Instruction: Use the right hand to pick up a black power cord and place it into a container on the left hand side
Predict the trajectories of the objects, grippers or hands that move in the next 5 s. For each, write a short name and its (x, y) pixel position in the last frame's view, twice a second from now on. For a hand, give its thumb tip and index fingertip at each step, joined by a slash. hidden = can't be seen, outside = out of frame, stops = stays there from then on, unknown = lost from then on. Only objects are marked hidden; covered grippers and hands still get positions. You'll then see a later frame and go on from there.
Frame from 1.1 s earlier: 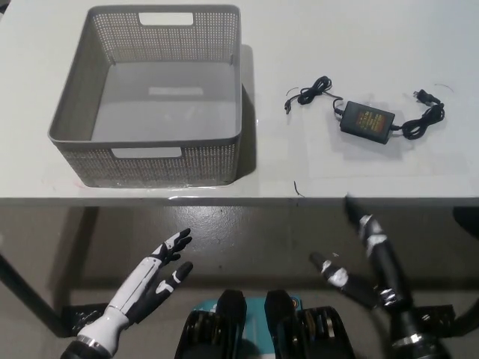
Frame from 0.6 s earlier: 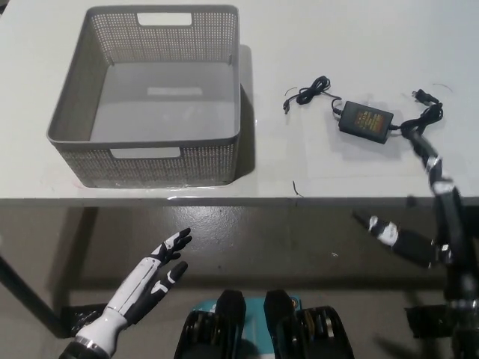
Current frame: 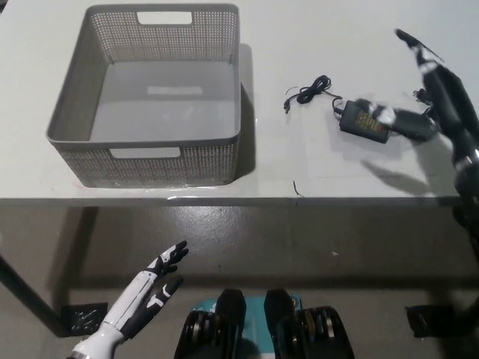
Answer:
black power adapter with cord: (367, 120) (367, 120) (367, 120) (367, 118) (372, 109) (379, 95) (369, 49) (352, 2) hidden (124, 7) (128, 45)
left robot hand: (181, 277)/(185, 242) (180, 281)/(183, 242) (180, 281)/(183, 242) (181, 281)/(184, 241) (183, 280)/(186, 240) (184, 271)/(188, 233) (183, 268)/(189, 231) (183, 268)/(189, 231) (185, 267)/(191, 230) (188, 268)/(193, 228) (191, 263)/(196, 224)
right robot hand: (358, 102)/(397, 31) (342, 87)/(370, 30) (349, 123)/(371, 75) (360, 140)/(378, 98) (373, 131)/(386, 98) (384, 115)/(394, 83) (384, 59)/(395, 42) (379, 0)/(391, 0) outside (142, 6)/(151, 0) (134, 52)/(144, 3)

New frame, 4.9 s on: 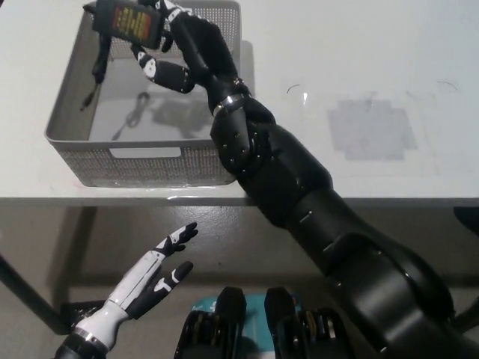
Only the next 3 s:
black power adapter with cord: (126, 31) (142, 132) stops
left robot hand: (191, 263)/(196, 224) (192, 261)/(198, 223) (196, 263)/(201, 224) (196, 263)/(201, 224) (196, 248)/(202, 210) (189, 246)/(197, 211) (191, 254)/(198, 221)
right robot hand: (134, 46)/(142, 2) (134, 87)/(155, 13) (148, 16)/(189, 0) (237, 23)/(299, 0) (285, 194)/(322, 114) (286, 267)/(313, 199) (292, 287)/(315, 224)

